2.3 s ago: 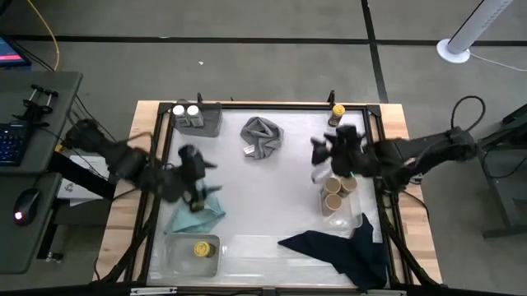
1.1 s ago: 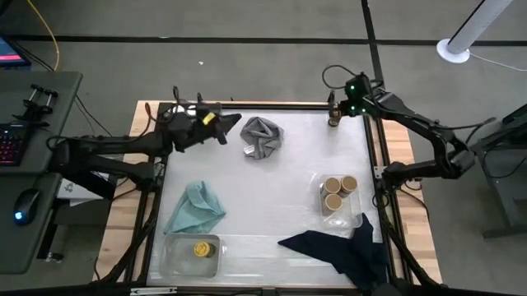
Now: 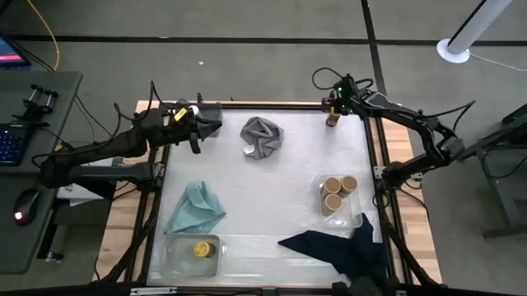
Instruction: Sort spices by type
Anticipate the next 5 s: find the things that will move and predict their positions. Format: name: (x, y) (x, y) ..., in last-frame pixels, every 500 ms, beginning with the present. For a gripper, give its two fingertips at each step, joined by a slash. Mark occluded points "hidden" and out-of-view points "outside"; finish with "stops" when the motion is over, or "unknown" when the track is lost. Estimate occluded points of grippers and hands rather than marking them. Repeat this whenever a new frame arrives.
yellow-capped spice jar: (333, 116) (310, 137) (285, 176) (245, 199) (242, 202) (242, 202) (242, 202) hidden hidden hidden hidden
robot's left gripper: (222, 123)/(222, 123) (219, 121)/(219, 122) (219, 122)/(219, 123) (223, 138)/(222, 139) (238, 177)/(237, 178) (244, 187)/(240, 204) (248, 194)/(242, 212) (247, 192)/(242, 209) (244, 195)/(241, 205) (199, 192)/(197, 204) (177, 237)/(173, 249)
robot's right gripper: (336, 108)/(336, 108) (312, 130)/(312, 130) (288, 169)/(288, 169) (243, 192)/(243, 192) (254, 182)/(254, 182) (302, 165)/(302, 165) (299, 176)/(299, 176) (299, 179)/(299, 179) (301, 179)/(301, 179) stops

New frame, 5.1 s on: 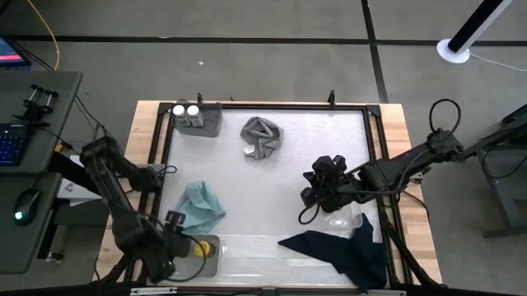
robot's left gripper: (181, 239)/(177, 252) (194, 242)/(191, 254) (193, 243)/(189, 256) (199, 242)/(196, 256) (202, 244)/(198, 258) (204, 246)/(200, 261) (206, 240)/(202, 261) (210, 183)/(210, 203) (200, 146)/(200, 147) (201, 155)/(201, 155) (208, 164)/(208, 164)
robot's right gripper: (304, 175)/(304, 175) (303, 174)/(303, 174) (303, 175)/(303, 175) (303, 175)/(303, 175) (303, 175)/(303, 175) (303, 175)/(303, 175) (303, 176)/(303, 176) (304, 174)/(304, 174) (309, 159)/(309, 159) (309, 162)/(309, 162) (314, 172)/(314, 172)

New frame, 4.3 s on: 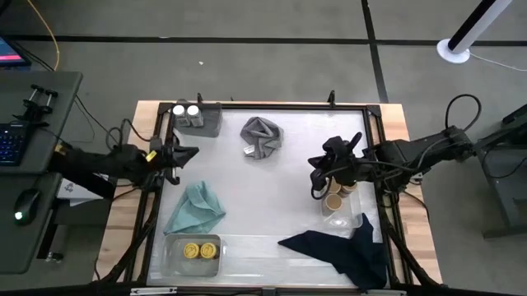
robot's left gripper: (199, 149)/(199, 149) (206, 160)/(206, 160) stops
robot's right gripper: (309, 160)/(309, 160) (311, 167)/(311, 167) (308, 172)/(308, 172) (326, 152)/(326, 152) (329, 157)/(329, 157) (328, 160)/(328, 160) (326, 162)/(326, 162) (325, 169)/(325, 169) stops

